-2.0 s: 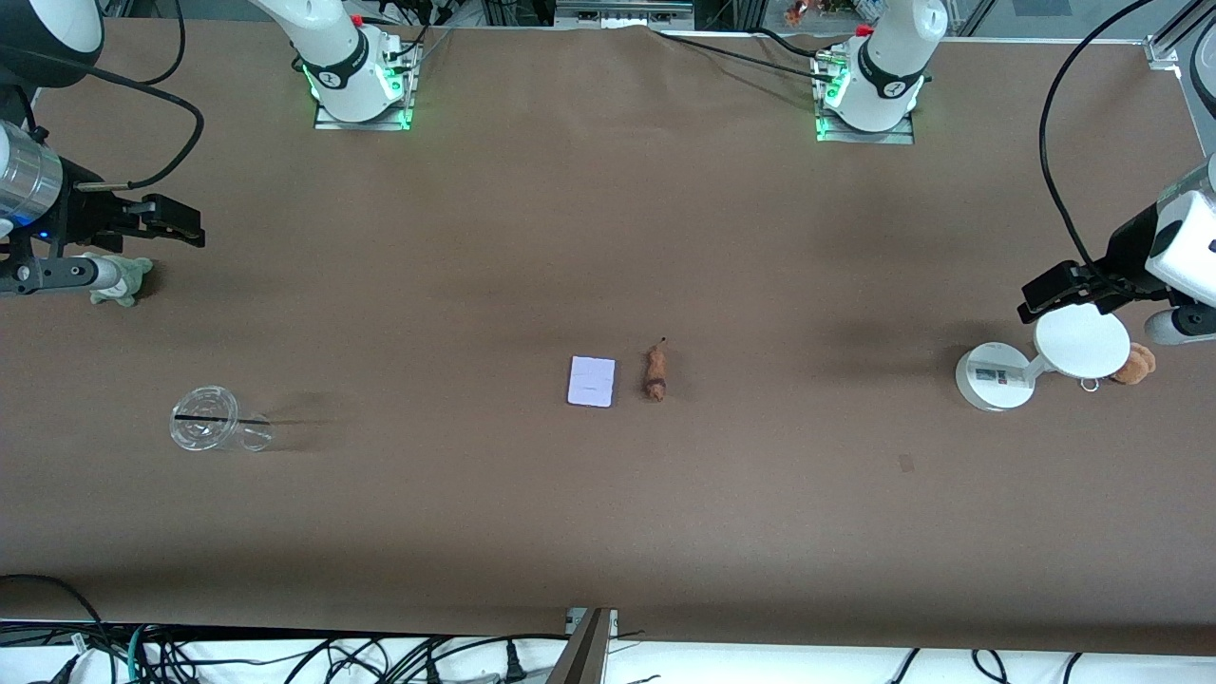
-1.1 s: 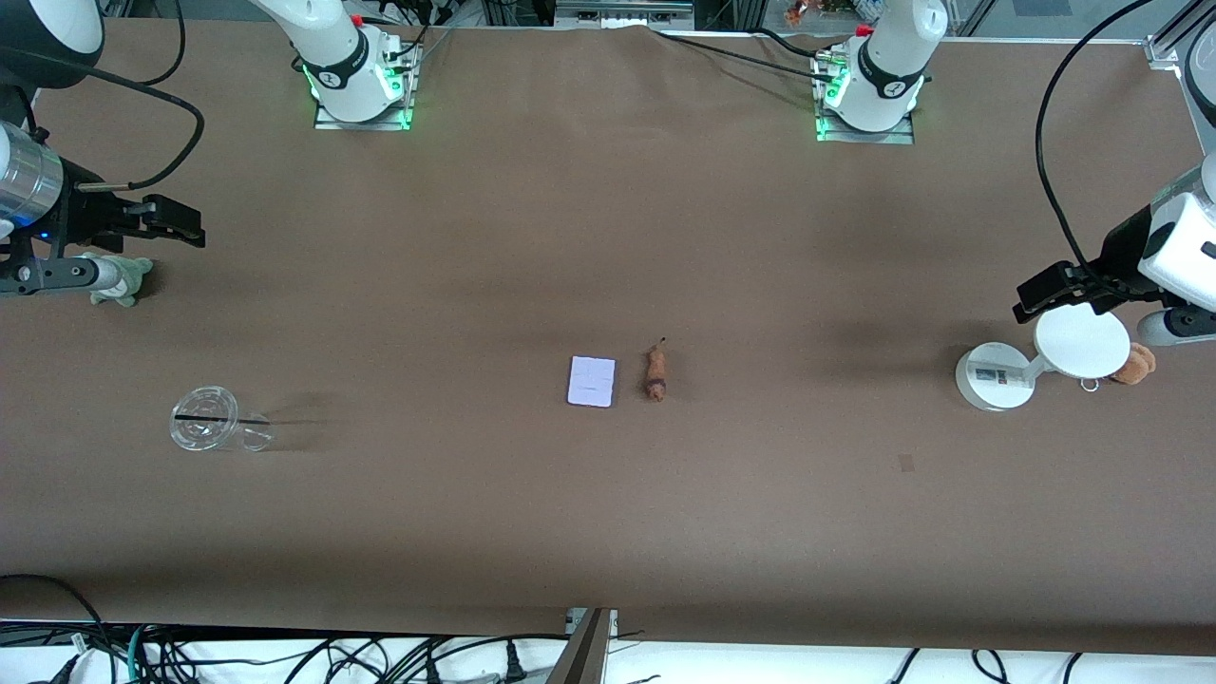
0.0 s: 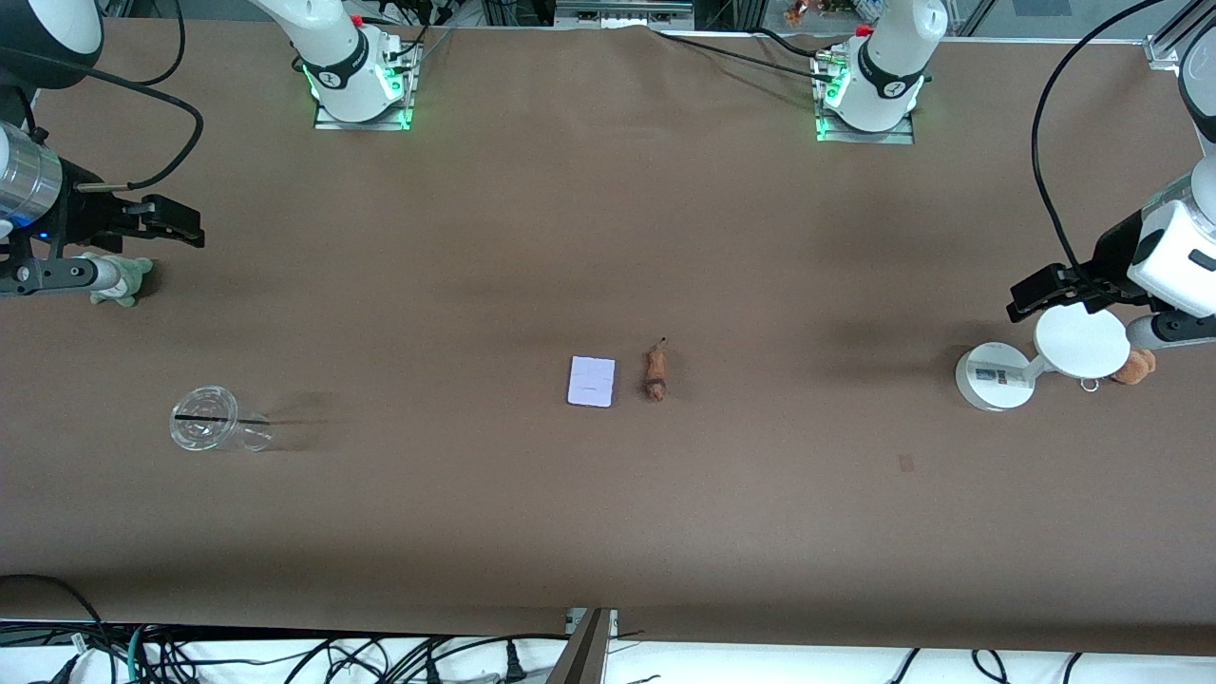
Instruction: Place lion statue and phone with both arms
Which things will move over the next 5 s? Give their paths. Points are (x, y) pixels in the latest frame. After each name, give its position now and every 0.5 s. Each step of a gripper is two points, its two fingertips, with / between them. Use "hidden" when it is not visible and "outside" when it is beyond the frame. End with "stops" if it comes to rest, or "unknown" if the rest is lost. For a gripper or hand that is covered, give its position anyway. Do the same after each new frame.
brown lion statue: (656, 372) (656, 372) (656, 372) (656, 372) (656, 372) (656, 372) hidden hidden hidden hidden (876, 397)
robot's left gripper: (1012, 314)/(1082, 306) (1010, 315)/(1080, 306) (977, 319)/(1044, 313) (845, 355)/(904, 352) (735, 362)/(790, 356) (648, 348)/(698, 339) (625, 367)/(673, 355) (628, 379)/(668, 367) (641, 380)/(661, 375) (724, 393)/(744, 385) (855, 407)/(879, 400)
robot's right gripper: (124, 245)/(199, 240) (124, 245)/(199, 240) (124, 245)/(199, 240) (124, 245)/(199, 240) (124, 245)/(199, 240) (124, 245)/(199, 240) (126, 246)/(200, 241) (146, 267)/(218, 261) (175, 287)/(244, 281) (262, 329)/(329, 329) (406, 365)/(463, 378)

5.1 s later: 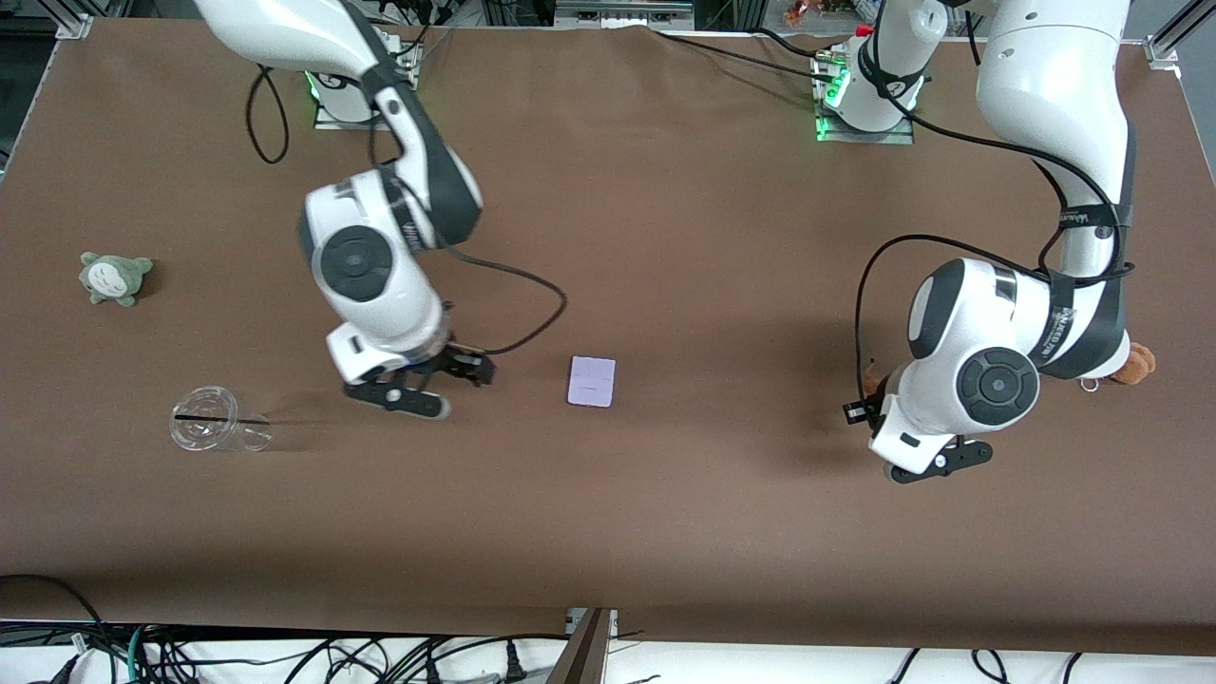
brown lion statue: (876, 397) (916, 424) (916, 428) stops
lavender phone: (591, 382) (591, 382) (591, 382) (591, 382) (576, 387) (501, 412) (431, 431) (372, 430) (328, 429) stops
robot's left gripper: (861, 409)/(885, 403) (890, 437)/(913, 433) (906, 441)/(928, 439) (905, 439)/(927, 438) (899, 440)/(933, 438) (901, 444)/(938, 442) (954, 431)/(1000, 427) (978, 383)/(1044, 377) (1001, 328)/(1072, 323) (989, 335)/(1058, 326) (1005, 335)/(1074, 325)
robot's right gripper: (423, 367)/(479, 381) (532, 366)/(582, 380) (555, 374)/(605, 384) (566, 376)/(615, 384) (570, 378)/(617, 384) (537, 400)/(581, 403) (381, 427)/(429, 431) (329, 423)/(374, 429) (306, 426)/(351, 428) (293, 428)/(338, 429) (287, 428)/(339, 429)

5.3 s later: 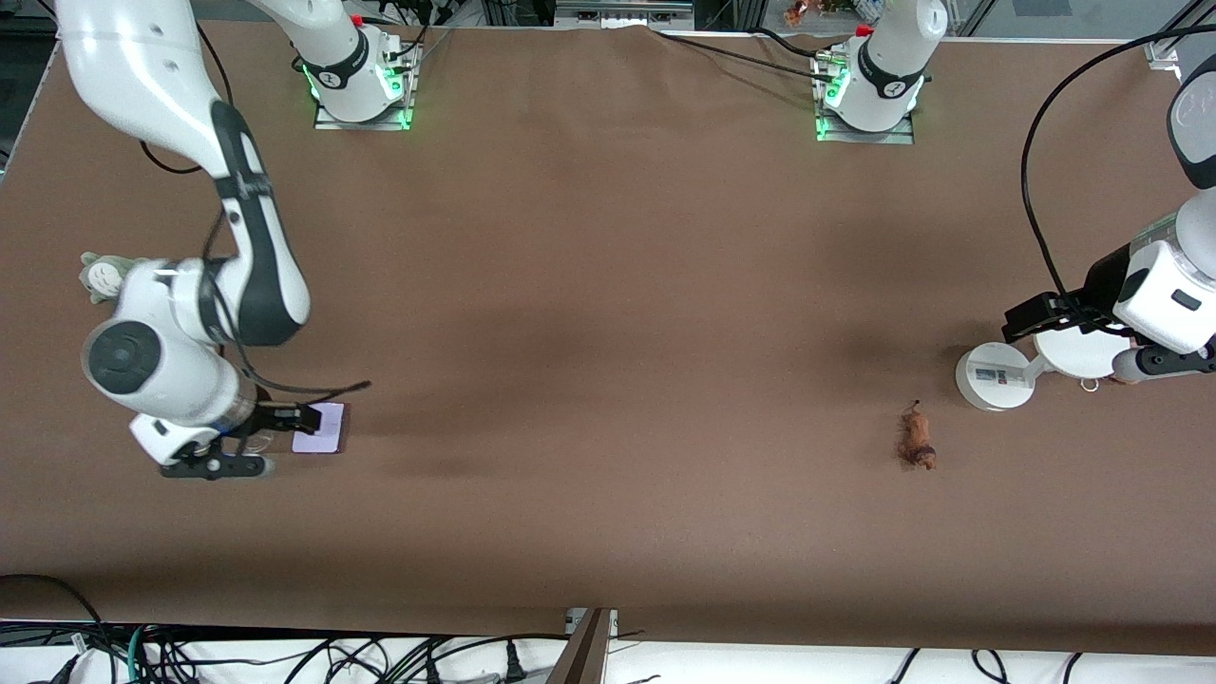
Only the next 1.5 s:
robot's right gripper: (252, 428)/(310, 428) (186, 346)/(254, 344) (160, 265)/(234, 260) (145, 242)/(220, 237)

